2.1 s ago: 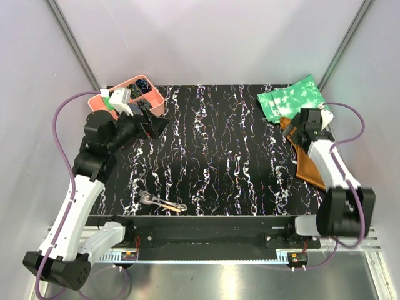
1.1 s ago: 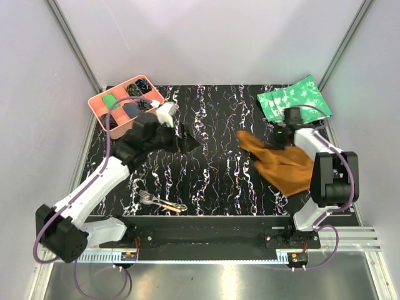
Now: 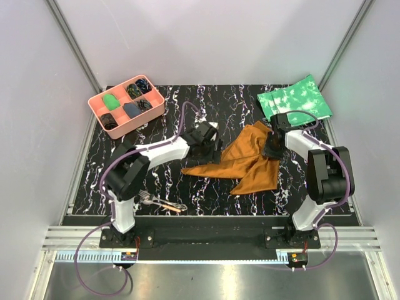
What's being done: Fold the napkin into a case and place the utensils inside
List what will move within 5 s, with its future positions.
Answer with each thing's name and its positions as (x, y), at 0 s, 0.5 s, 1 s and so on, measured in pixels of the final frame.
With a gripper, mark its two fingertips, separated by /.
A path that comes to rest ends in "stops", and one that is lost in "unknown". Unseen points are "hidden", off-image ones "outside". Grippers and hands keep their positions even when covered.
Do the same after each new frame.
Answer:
orange cloth napkin: (246, 161) (237, 158) (235, 164) (235, 165) (235, 165) (235, 165) (235, 165) (234, 165) (234, 168) stops
robot's left gripper: (203, 160)/(219, 162) (202, 173)/(202, 173) (195, 160)/(207, 159) (191, 152)/(201, 151) (190, 157)/(200, 155) (189, 156)/(199, 154) (193, 146)/(204, 143) (217, 126)/(232, 127) (224, 139)/(237, 140) (218, 139)/(230, 137) (206, 146)/(217, 144)
robot's right gripper: (264, 157)/(269, 159) (267, 144)/(269, 144) (235, 115)/(249, 117) (219, 125)/(226, 124) (220, 126)/(226, 125) (223, 129)/(225, 128) (228, 130)/(228, 130) (253, 174)/(253, 174) (264, 185)/(264, 185) (263, 161)/(282, 173) (251, 157)/(270, 164)

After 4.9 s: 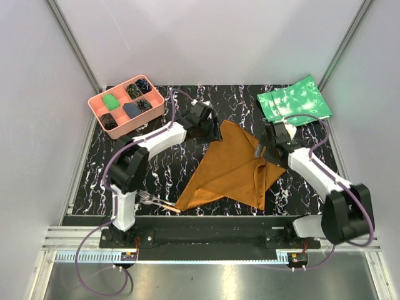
orange cloth napkin: (233, 169) (231, 166) (227, 158) (223, 150) (221, 145) (222, 142) (223, 142) (224, 142) (228, 127) (224, 83) (220, 69)
robot's left gripper: (211, 141)/(222, 139) (195, 159)/(206, 157) (196, 161)/(208, 160) (204, 144)/(215, 141) (204, 132)/(213, 128) (186, 158)/(198, 158) (181, 187)/(190, 186) (186, 188)/(188, 188) (183, 155)/(183, 155) (167, 55)/(167, 55) (151, 31)/(151, 31)
robot's right gripper: (258, 155)/(277, 163) (237, 146)/(254, 152) (234, 120)/(252, 126) (253, 151)/(271, 154) (257, 157)/(261, 157) (256, 149)/(256, 149) (256, 156)/(256, 156) (257, 158)/(257, 158) (259, 136)/(259, 136) (267, 40)/(267, 40) (283, 37)/(284, 37)

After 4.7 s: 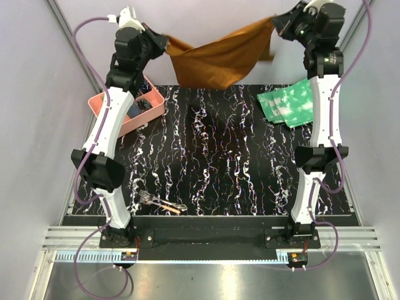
orange cloth napkin: (220, 60) (220, 75) (215, 85) (214, 73) (215, 88) (218, 116) (220, 144) stops
robot's left gripper: (165, 36)/(165, 36) (158, 52)/(158, 52) (161, 43)/(161, 43) (158, 10)/(158, 10) (162, 88)/(162, 88) (179, 182)/(185, 179) (176, 144)/(186, 139) (185, 148)/(193, 145) (180, 164)/(190, 161) (181, 169)/(191, 166) (166, 172)/(180, 167)
robot's right gripper: (273, 18)/(273, 18) (275, 71)/(275, 71) (277, 37)/(277, 37) (278, 18)/(278, 18) (272, 97)/(272, 97) (267, 165)/(275, 176) (266, 133)/(278, 142) (242, 131)/(256, 134) (236, 113)/(251, 113) (245, 117)/(264, 118) (284, 155)/(299, 163)

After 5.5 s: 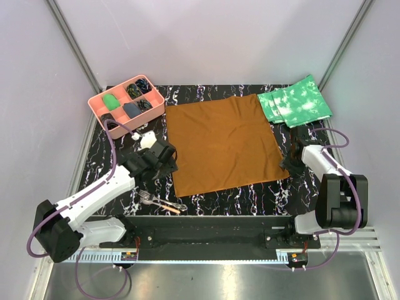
orange cloth napkin: (223, 146) (223, 146) (223, 146) (223, 146) (223, 146) (228, 144) (236, 146) (222, 163) (223, 158) (222, 153) (221, 156)
robot's left gripper: (159, 172)/(173, 166) (166, 181)/(181, 175) (168, 186)/(182, 180) (173, 191)/(181, 188) (175, 194)/(184, 191) (178, 190)/(178, 190) (166, 131)/(166, 131) (148, 109)/(148, 109) (173, 100)/(173, 100) (178, 103)/(178, 103) (170, 133)/(170, 133)
robot's right gripper: (284, 170)/(292, 176) (282, 172)/(290, 178) (285, 174)/(288, 176) (285, 175)/(285, 175) (285, 176)/(285, 176) (284, 171)/(284, 171) (307, 125)/(307, 125) (318, 127)/(318, 127) (291, 119)/(291, 119) (283, 122)/(283, 122) (277, 149)/(277, 149)

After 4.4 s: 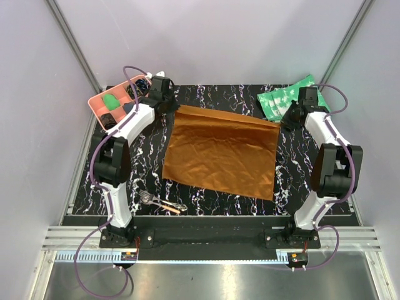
orange cloth napkin: (223, 152) (221, 155) (221, 158) (221, 160) stops
robot's left gripper: (178, 106)/(178, 106) (174, 123)/(174, 123) (165, 150)/(165, 150) (166, 158)/(166, 158) (165, 164)/(165, 164) (164, 164)/(164, 164) (153, 163)/(164, 160) (158, 167)/(169, 164) (163, 167)/(168, 166) stops
robot's right gripper: (283, 123)/(283, 123) (279, 139)/(279, 139) (274, 168)/(274, 168) (272, 180)/(272, 180) (271, 184)/(271, 184) (270, 187)/(271, 187) (266, 178)/(275, 188) (267, 179)/(276, 188) (271, 183)/(277, 190) (271, 186)/(277, 193) (272, 187)/(276, 192)

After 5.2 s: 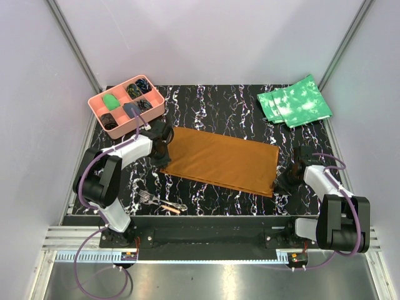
robot's left gripper: (165, 168)/(165, 168) (166, 168)/(166, 168) (166, 168)/(166, 168) (166, 168)/(166, 168) (165, 166)/(165, 166) (163, 168)/(163, 168) (159, 170)/(163, 170) (180, 138)/(181, 137) (177, 137)/(177, 137) (174, 138)/(177, 137) (172, 145)/(176, 143)
robot's right gripper: (271, 187)/(276, 192) (270, 187)/(273, 191) (269, 190)/(273, 195) (271, 192)/(272, 193) (273, 186)/(273, 186) (270, 194)/(270, 194) (268, 191)/(272, 195) (263, 145)/(271, 154) (264, 144)/(271, 150) (269, 136)/(283, 147) (274, 157)/(284, 164)

